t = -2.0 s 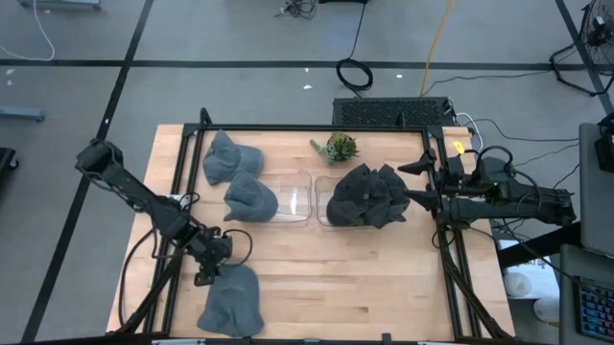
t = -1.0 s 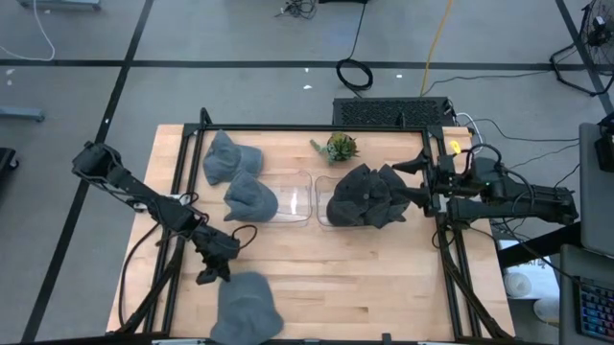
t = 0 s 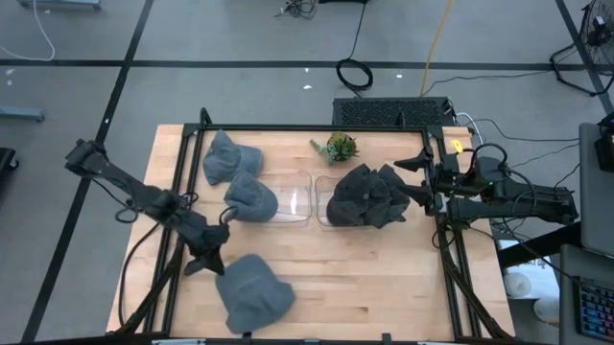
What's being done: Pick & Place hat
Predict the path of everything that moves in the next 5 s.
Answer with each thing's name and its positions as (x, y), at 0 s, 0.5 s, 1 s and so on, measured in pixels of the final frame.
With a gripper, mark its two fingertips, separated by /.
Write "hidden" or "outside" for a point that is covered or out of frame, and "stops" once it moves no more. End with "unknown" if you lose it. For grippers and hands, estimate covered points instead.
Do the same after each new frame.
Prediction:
blue-gray baseball cap: (254, 293) (266, 255) (277, 217) (294, 176) (324, 127) (348, 84) (366, 83) (379, 83) (384, 85) (386, 92) (381, 114)
robot's left gripper: (224, 274)/(224, 274) (222, 255)/(222, 255) (226, 223)/(226, 223) (248, 187)/(248, 187) (276, 155)/(276, 156) (299, 129)/(299, 130) (311, 122)/(311, 123) (334, 135)/(334, 136) (334, 129)/(334, 130) (339, 140)/(339, 147) (322, 141)/(322, 158)
robot's right gripper: (395, 185)/(393, 164) (397, 182)/(393, 162) (377, 186)/(370, 170) (384, 194)/(373, 171) (381, 193)/(372, 171) (374, 172)/(369, 149) (367, 143)/(365, 119) (359, 139)/(355, 114) (360, 136)/(357, 124) (362, 138)/(362, 137) (365, 159)/(365, 158)

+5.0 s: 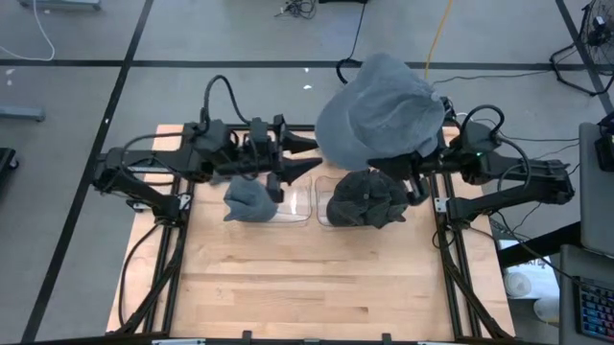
blue-gray baseball cap: (381, 114) (358, 160) (348, 193) (339, 226) (334, 229) (330, 232) (330, 232) (330, 233) (329, 225) (295, 183) (278, 166)
robot's left gripper: (322, 141)/(322, 158) (299, 152)/(295, 171) (293, 166)/(287, 178) (292, 169)/(287, 180) (303, 189)/(298, 196) (310, 196)/(306, 202) (312, 201)/(308, 208) (312, 211)/(311, 213) (308, 199)/(306, 200) (290, 166)/(289, 167) (288, 145)/(289, 146)
robot's right gripper: (365, 159)/(365, 158) (365, 194)/(365, 194) (365, 217)/(365, 217) (366, 245)/(366, 245) (361, 252)/(361, 252) (360, 250)/(360, 250) (360, 250)/(360, 250) (360, 250)/(360, 250) (364, 250)/(362, 249) (383, 246)/(379, 245) (372, 205)/(372, 205)

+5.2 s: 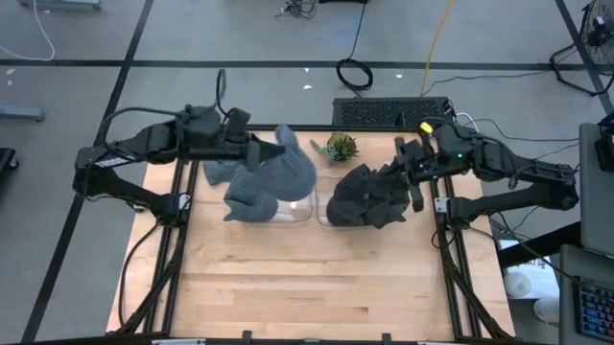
blue-gray baseball cap: (282, 170) (274, 179) (267, 187) (261, 191) (268, 195) (271, 197) (268, 197) stops
robot's left gripper: (284, 148)/(285, 149) (273, 153)/(275, 154) (272, 168)/(274, 168) (272, 181)/(274, 181) (276, 174)/(278, 174) (272, 178)/(274, 177) (256, 192)/(258, 191) (245, 198)/(247, 198) (234, 193)/(250, 186) (240, 167)/(254, 159) (241, 124)/(255, 124)
robot's right gripper: (369, 184)/(369, 184) (369, 165)/(369, 165) (369, 162)/(369, 162) (369, 162)/(369, 162) (367, 163)/(367, 163) stops

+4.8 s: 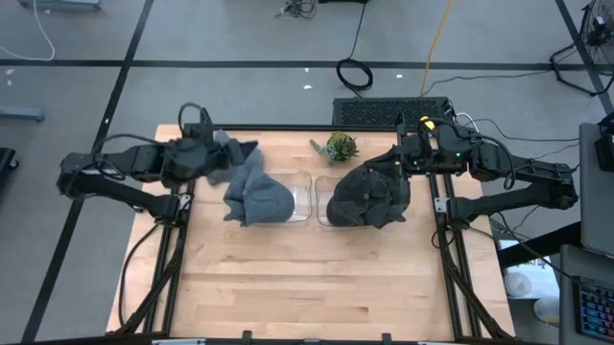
robot's left gripper: (246, 144)/(259, 142) (229, 102)/(246, 106) (218, 90)/(235, 100) (201, 98)/(222, 103) (190, 113)/(212, 120) (193, 125)/(214, 133) (202, 144)/(220, 152) (203, 140)/(223, 143) (209, 140)/(228, 138) (216, 143)/(234, 140) (232, 139)/(233, 139)
robot's right gripper: (364, 164)/(364, 164) (364, 164)/(364, 164) (364, 152)/(364, 152) stops

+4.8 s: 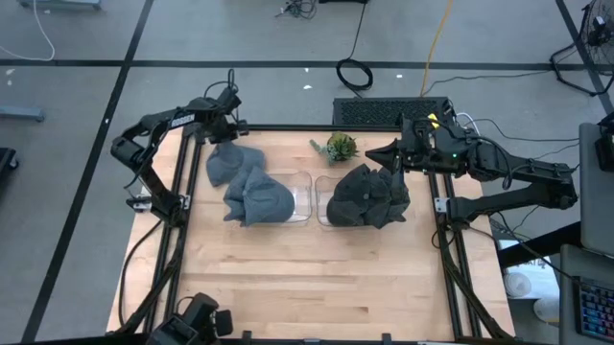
blue-gray baseball cap: (233, 163) (234, 144) (226, 125) (229, 105) (243, 102) (283, 112) (312, 122) (321, 125) (323, 126) (327, 133) (334, 146)
robot's left gripper: (223, 142)/(230, 141) (233, 122)/(233, 122) (222, 101)/(222, 101) (220, 78)/(220, 78) (234, 78)/(234, 78) (277, 83)/(277, 83) (308, 98)/(308, 98) (319, 99)/(319, 99) (319, 98)/(320, 98) (322, 108)/(326, 114) (282, 110)/(283, 121)
robot's right gripper: (365, 154)/(365, 154) (365, 154)/(365, 154) (366, 146)/(366, 146) (361, 146)/(362, 142) (337, 148)/(339, 143) (334, 141)/(337, 134) (334, 142)/(336, 133) (331, 145)/(332, 138) (331, 142)/(331, 141) (341, 151)/(341, 151) (365, 163)/(365, 163)

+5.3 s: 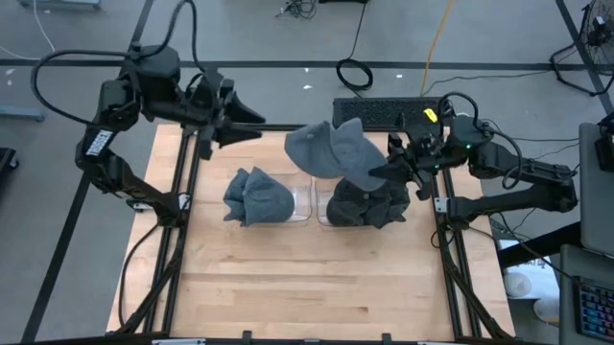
blue-gray baseball cap: (338, 153) (334, 175) (331, 192) (331, 192) (331, 193) (333, 186) (322, 189) (303, 149) (288, 182) (291, 180) (283, 172)
robot's left gripper: (266, 120)/(263, 133) (276, 130)/(271, 151) (293, 167)/(285, 191) (303, 186)/(298, 211) (297, 196)/(296, 203) (303, 198)/(302, 199) (309, 179)/(308, 180) (306, 141)/(306, 142) (293, 154)/(294, 155) (300, 165)/(300, 166) (294, 169)/(295, 170)
robot's right gripper: (368, 170)/(368, 170) (362, 194)/(362, 194) (363, 200)/(363, 200) (363, 200)/(363, 200) (363, 201)/(363, 201) (360, 196)/(359, 194) (375, 182)/(371, 172) (380, 174)/(378, 163) stops

